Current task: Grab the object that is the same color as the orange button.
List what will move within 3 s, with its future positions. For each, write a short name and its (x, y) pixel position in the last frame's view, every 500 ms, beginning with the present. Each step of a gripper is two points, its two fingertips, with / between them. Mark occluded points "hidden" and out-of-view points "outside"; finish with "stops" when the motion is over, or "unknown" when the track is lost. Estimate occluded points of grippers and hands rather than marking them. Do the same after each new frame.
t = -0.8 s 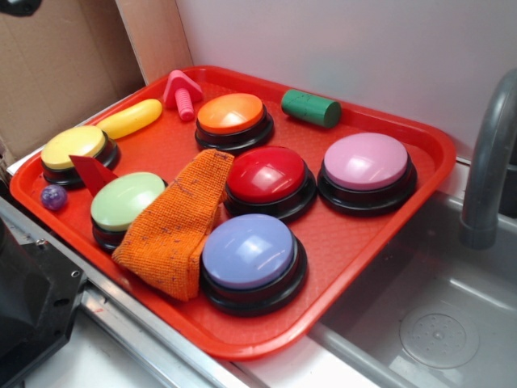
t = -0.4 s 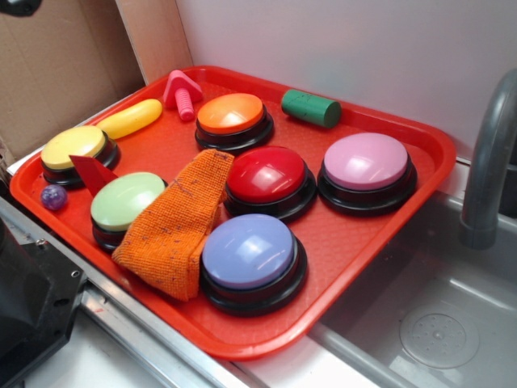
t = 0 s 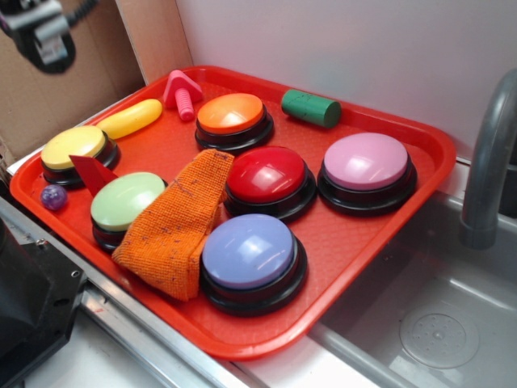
orange cloth: (175, 226) (175, 226) (176, 228) (178, 231) (174, 215) (164, 169) (154, 122)
robot's right gripper: (29, 27)/(58, 51) (108, 110)/(111, 150) (157, 179)/(145, 223) (179, 206)/(163, 250) (175, 218)/(166, 242) (168, 220)/(164, 233) (143, 108)/(150, 116)

